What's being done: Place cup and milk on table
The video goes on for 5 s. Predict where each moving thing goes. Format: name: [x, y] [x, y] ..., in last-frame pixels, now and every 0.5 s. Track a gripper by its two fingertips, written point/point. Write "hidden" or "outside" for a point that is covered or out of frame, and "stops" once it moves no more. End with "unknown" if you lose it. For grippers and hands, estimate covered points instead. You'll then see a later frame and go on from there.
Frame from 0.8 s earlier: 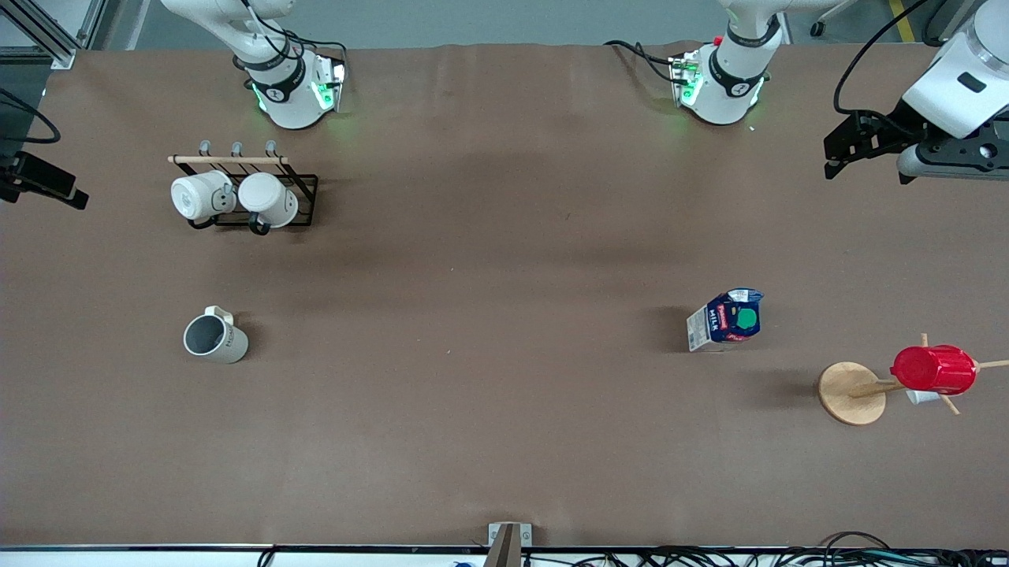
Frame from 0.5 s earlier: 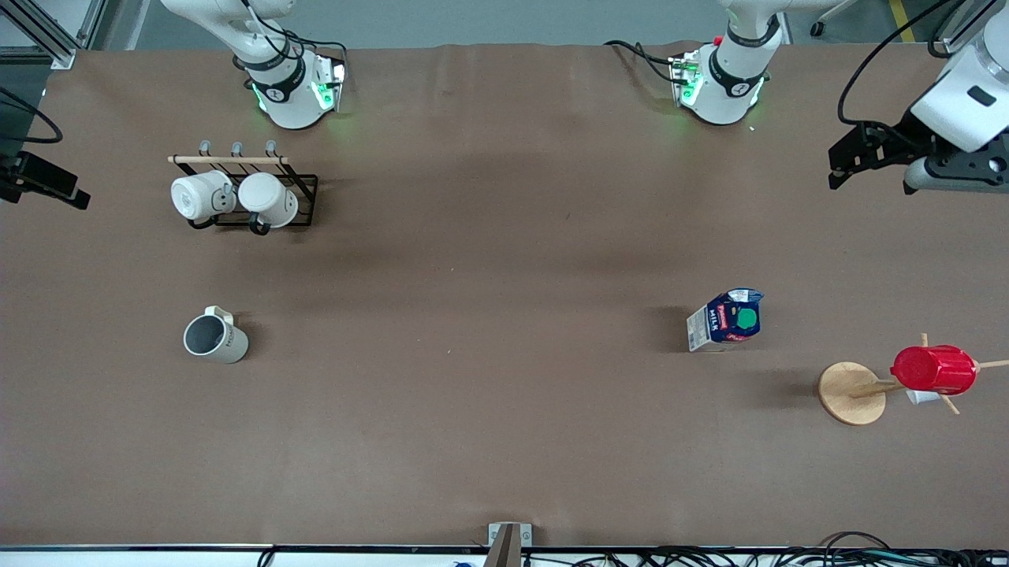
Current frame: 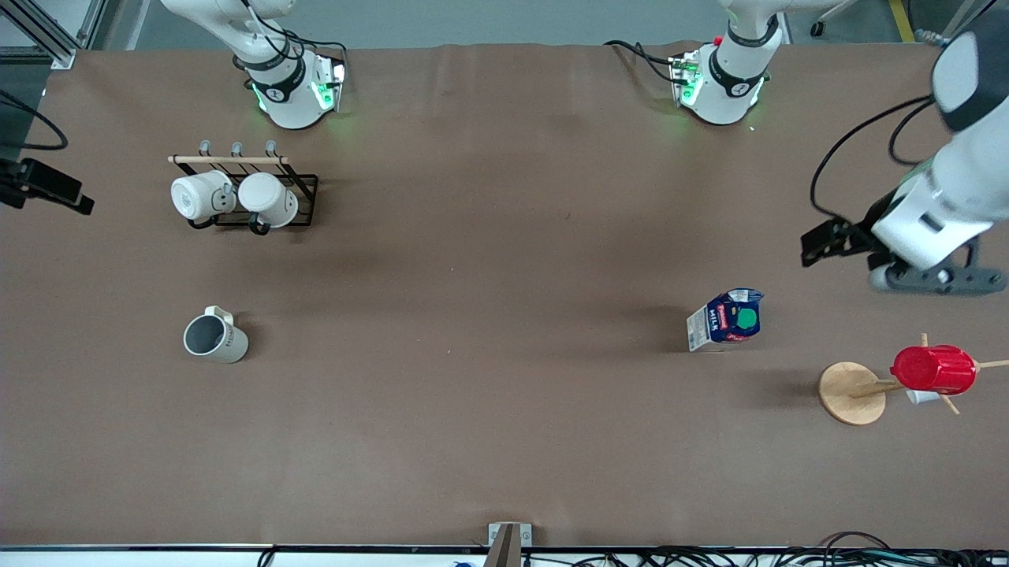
grey mug: [214, 335] [214, 335] [214, 335] [214, 335] [222, 332] [288, 320] [361, 311] [430, 303] [498, 295] [517, 293] [517, 294]
blue milk carton: [724, 321] [724, 321] [724, 321] [724, 321] [726, 321] [733, 321] [726, 318] [714, 314] [702, 310] [668, 306] [626, 302]
robot's left gripper: [804, 264]/[864, 267] [754, 302]/[804, 300] [733, 305]/[781, 305] [722, 312]/[766, 312] [727, 314]/[747, 314] [731, 317]/[749, 317] [750, 306]/[769, 307] [740, 306]/[759, 306] [714, 300]/[733, 299] [653, 283]/[671, 281] [616, 278]/[634, 276]
robot's right gripper: [28, 205]/[90, 210] [104, 316]/[156, 312] [151, 338]/[196, 331] [182, 341]/[211, 337] [203, 339]/[205, 338] [251, 323]/[253, 323] [381, 298]/[383, 299] [468, 302]/[469, 303] [494, 288]/[496, 288] [498, 289]/[504, 290] [482, 291]/[511, 298]

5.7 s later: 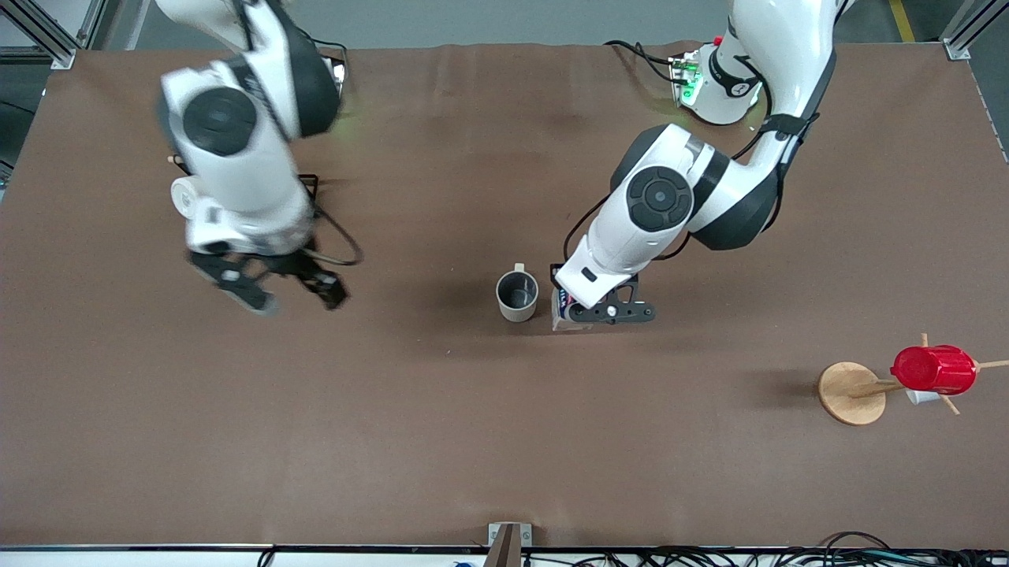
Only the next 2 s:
robot's left gripper: [570, 289]/[586, 289] [552, 290]/[568, 291] [547, 288]/[565, 288] [543, 295]/[586, 294] [691, 303]/[748, 291]
robot's right gripper: [288, 273]/[332, 303] [99, 239]/[154, 262] outside/[62, 209] [17, 200]/[78, 210] [19, 201]/[80, 210]

